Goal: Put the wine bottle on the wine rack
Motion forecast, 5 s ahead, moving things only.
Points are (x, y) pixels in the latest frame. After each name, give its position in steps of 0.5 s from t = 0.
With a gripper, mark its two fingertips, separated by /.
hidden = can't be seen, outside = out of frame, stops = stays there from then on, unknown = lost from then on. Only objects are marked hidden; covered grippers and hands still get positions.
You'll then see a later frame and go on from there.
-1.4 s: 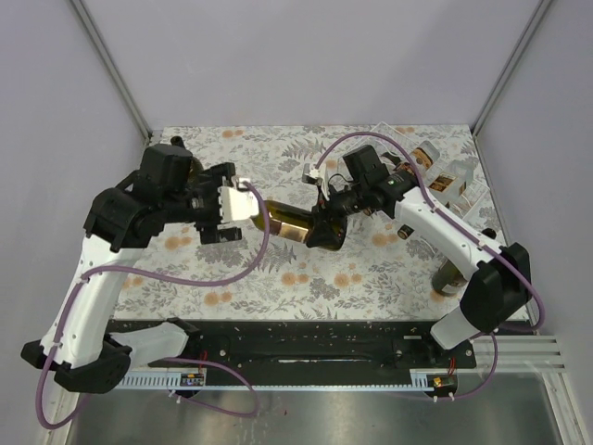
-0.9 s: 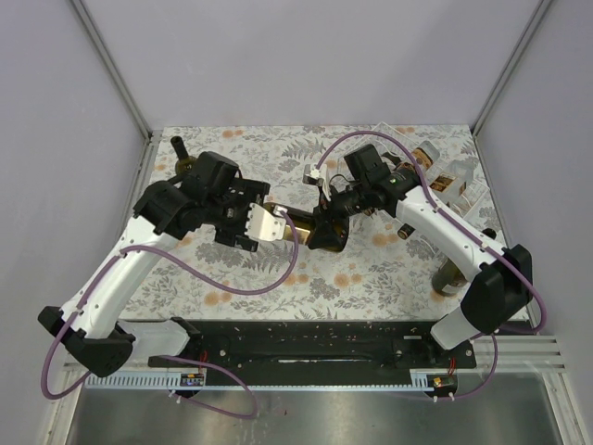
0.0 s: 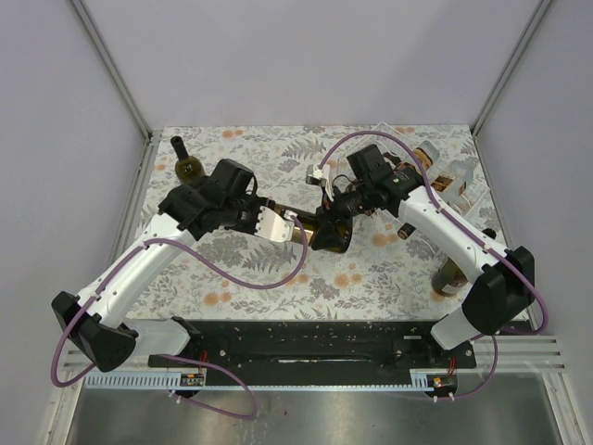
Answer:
green wine bottle with tan label: (298, 226) (295, 228) (292, 231) (303, 239) (323, 248) (339, 252) (359, 258) (381, 259) (385, 254) (393, 250) (398, 247)
robot's left gripper: (255, 208)/(253, 219) (257, 209)/(254, 221) (242, 222)/(241, 234) (251, 231)/(253, 243) (271, 256)/(273, 266) (296, 266)/(300, 275) (324, 278)/(329, 287) (339, 279)/(345, 287) (346, 275)/(352, 282) (353, 268)/(360, 276) (361, 264)/(368, 271)
robot's right gripper: (312, 247)/(315, 226) (314, 247)/(318, 225) (318, 238)/(322, 208) (351, 191)/(373, 167) (429, 143)/(465, 135) (431, 142)/(465, 137) (431, 143)/(465, 139) (432, 146)/(467, 140) (431, 150)/(466, 145) (441, 151)/(477, 145) (458, 160)/(495, 156)

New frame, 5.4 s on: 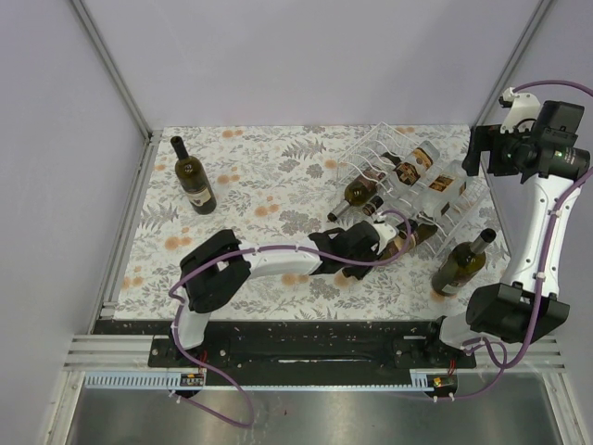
green wine bottle with tan label: (401, 245) (403, 244) (404, 243) (405, 243) (405, 243) (405, 243) (405, 243) (405, 242) (398, 237) (390, 230) (388, 229)
white wire wine rack: (413, 189) (413, 189) (413, 189) (413, 189) (413, 189) (413, 189) (411, 188) (406, 185) (393, 183) (379, 181) (374, 180)
green bottle with silver neck: (363, 188) (363, 188) (363, 188) (363, 188) (363, 188) (363, 188) (363, 188) (360, 187) (348, 185) (334, 183) (330, 182)
clear bottle with black and gold label: (408, 172) (408, 172) (408, 172) (408, 172) (408, 172) (408, 172) (408, 171) (404, 169) (391, 166) (375, 164) (371, 164)
clear square bottle with gold label: (440, 193) (440, 193) (440, 192) (440, 192) (440, 192) (440, 192) (439, 191) (436, 187) (422, 183) (407, 179) (403, 178)
robot's left gripper: (362, 262)/(369, 270) (371, 260)/(378, 267) (375, 263)/(383, 268) (377, 264)/(385, 270) (377, 264)/(385, 270) (376, 264)/(384, 270) (376, 264)/(384, 270) (376, 264)/(384, 270) (372, 259)/(380, 264) (362, 252)/(370, 257) (355, 252)/(363, 257)
robot's right gripper: (464, 164)/(500, 161) (462, 165)/(498, 162) (460, 167)/(495, 164) (467, 167)/(504, 166) (493, 176)/(528, 181) (477, 197)/(503, 205) (469, 201)/(490, 210) (451, 200)/(469, 205) (438, 195)/(456, 199) (423, 195)/(441, 197) (415, 194)/(434, 195)

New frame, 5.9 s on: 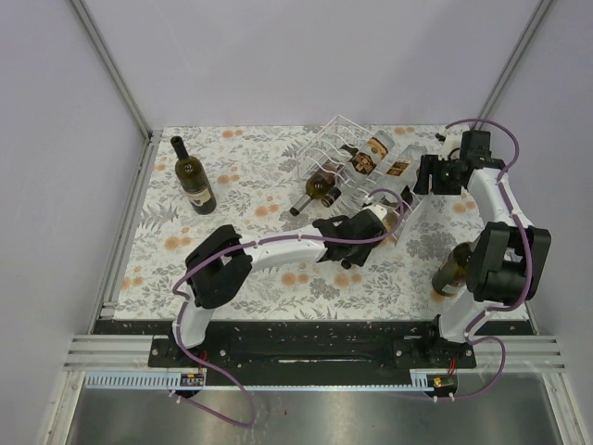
green wine bottle with tan label: (384, 227) (387, 224) (384, 223) (381, 218) (378, 213) (374, 209) (372, 210) stops
robot's left gripper: (354, 251)/(363, 256) (357, 247)/(366, 253) (355, 246)/(363, 252) (349, 240)/(356, 247) (345, 234)/(352, 242) (348, 226)/(352, 235) (343, 226)/(347, 234) (340, 225)/(343, 233) (347, 220)/(350, 228) stops

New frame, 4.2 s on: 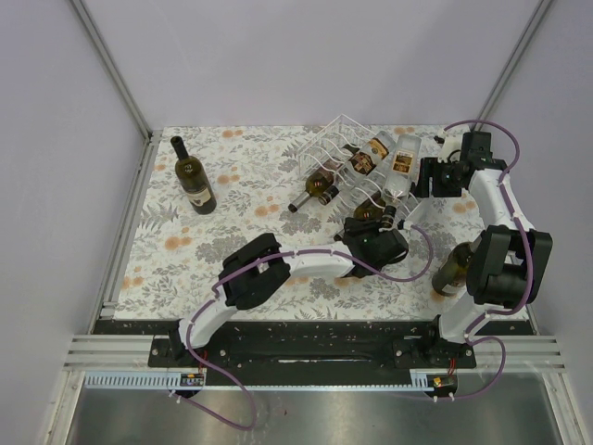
green wine bottle with tan label: (372, 210) (371, 210) (369, 212) (369, 212) (367, 213) (363, 215) (358, 219) (359, 219) stops
robot's left gripper: (347, 220)/(350, 228) (346, 221)/(349, 230) (345, 221)/(348, 232) (339, 223)/(342, 238) (337, 216)/(340, 231) (333, 222)/(336, 237) (325, 225)/(328, 241) (331, 227)/(333, 243) (339, 222)/(342, 238) stops

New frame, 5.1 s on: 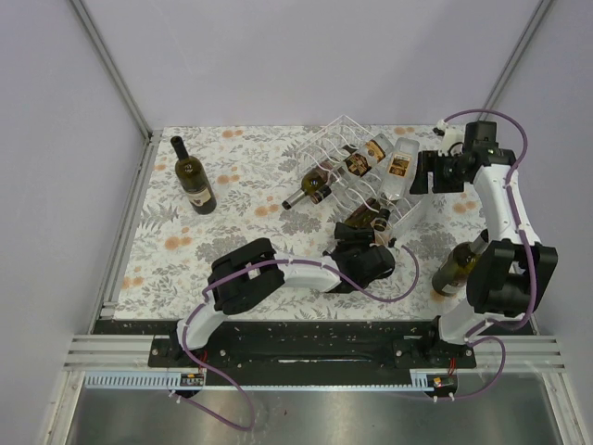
green wine bottle with tan label: (362, 216) (362, 216) (362, 216) (361, 216) (361, 216) (359, 216) (354, 220) (349, 225) (343, 229) (339, 231) (338, 231)
robot's left gripper: (338, 224)/(341, 240) (339, 223)/(342, 239) (339, 223)/(342, 239) (339, 223)/(341, 239) (339, 222)/(340, 239) (334, 219)/(337, 238) (325, 225)/(328, 244) (319, 230)/(323, 250) (315, 234)/(319, 254) (307, 237)/(311, 257) (306, 244)/(311, 263)
robot's right gripper: (410, 192)/(432, 191) (411, 176)/(435, 173) (394, 186)/(414, 183) (386, 188)/(405, 183) stops

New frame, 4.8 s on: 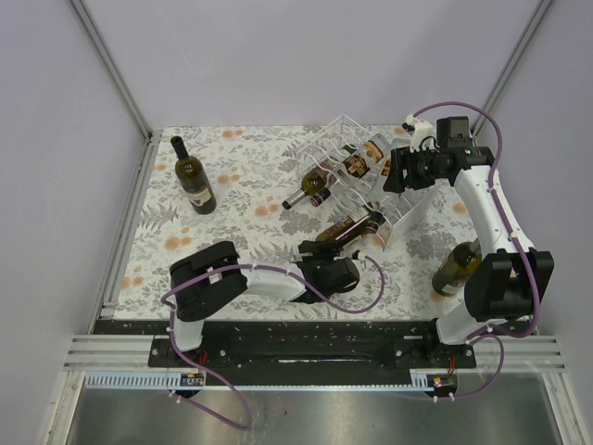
green wine bottle with tan label: (338, 231) (339, 231) (341, 230) (341, 230) (350, 233) (361, 237) (357, 236) (355, 232) (361, 228) (367, 224) (371, 221)
robot's left gripper: (305, 243)/(311, 264) (306, 247)/(311, 263) (310, 254)/(313, 264) (311, 251)/(315, 261) (311, 255)/(315, 265) (326, 258)/(330, 268) (323, 257)/(328, 266) (321, 252)/(327, 260) (335, 247)/(342, 254) (339, 240)/(345, 246) (343, 237)/(350, 243)

